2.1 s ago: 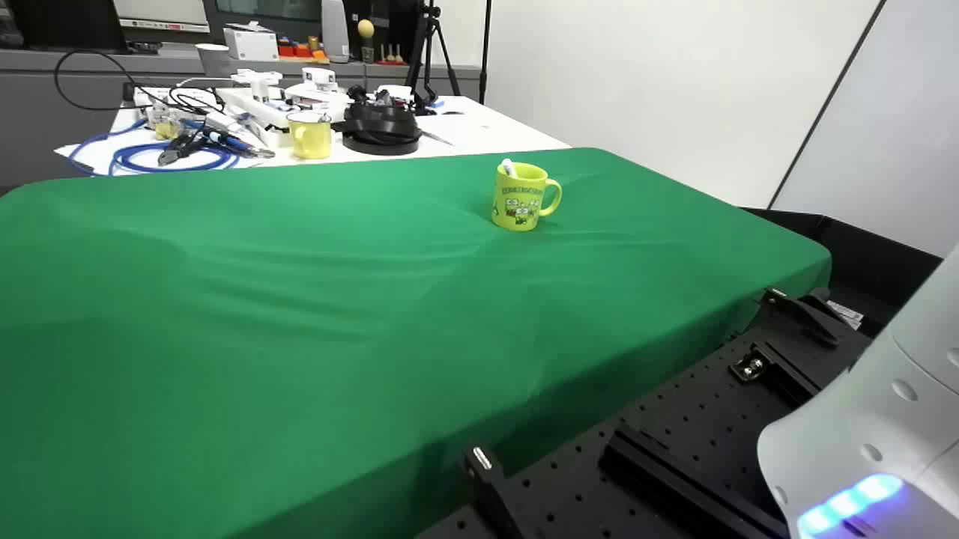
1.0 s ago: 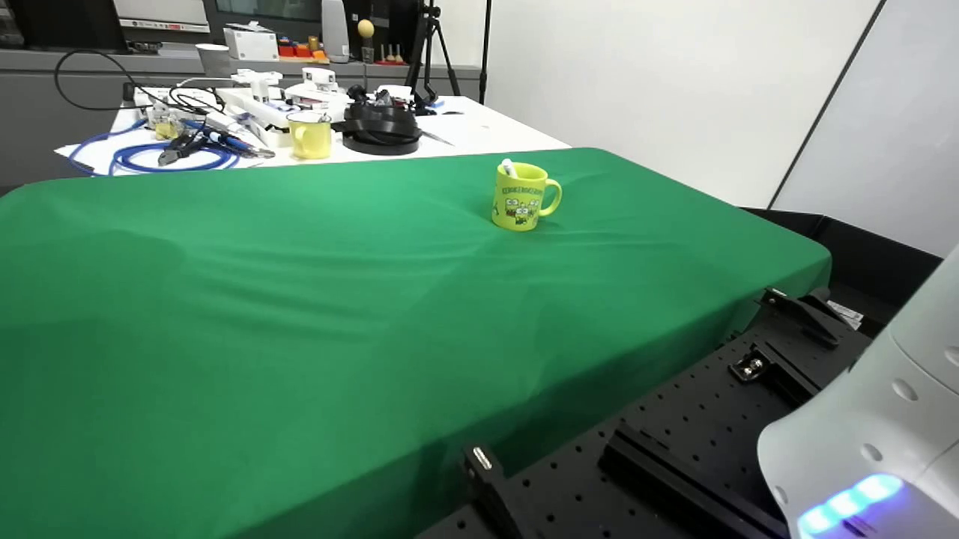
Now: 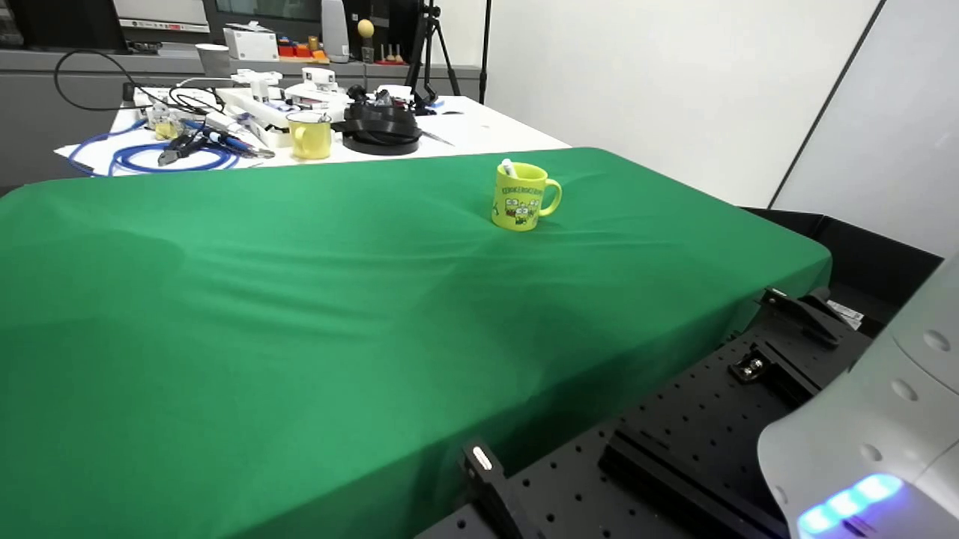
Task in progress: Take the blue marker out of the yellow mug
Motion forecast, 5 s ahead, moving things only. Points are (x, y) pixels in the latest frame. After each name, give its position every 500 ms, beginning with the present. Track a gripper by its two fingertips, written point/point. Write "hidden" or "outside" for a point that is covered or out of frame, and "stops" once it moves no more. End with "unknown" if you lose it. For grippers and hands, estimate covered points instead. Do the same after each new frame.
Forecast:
gripper: outside (564, 70)/(515, 39) (575, 125)/(534, 94) (574, 126)/(533, 94) (568, 133)/(530, 102) (554, 159)/(522, 129) (545, 176)/(515, 146) (537, 178)/(512, 152) (520, 171)/(510, 160) (514, 162)/(513, 161) (518, 163)/(505, 145)

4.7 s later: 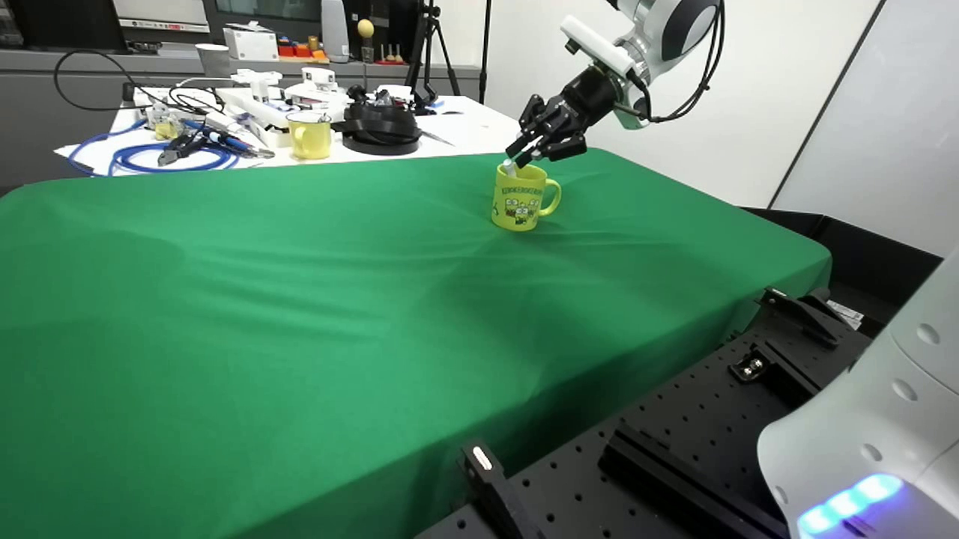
white marker with blue cap: (517, 190) (517, 190) (517, 190) (515, 189) (511, 182) (497, 156) (468, 127) (443, 156) (423, 198) (415, 228) (416, 246)
gripper: (518, 166)/(510, 157) (517, 162)/(502, 137) (513, 172)/(495, 141) (503, 171)/(493, 154) (498, 161)/(495, 155) (483, 133)/(480, 127) (451, 98)/(446, 92) (432, 158)/(423, 151) (420, 234)/(409, 227) (410, 253)/(397, 247) (417, 272)/(404, 267)

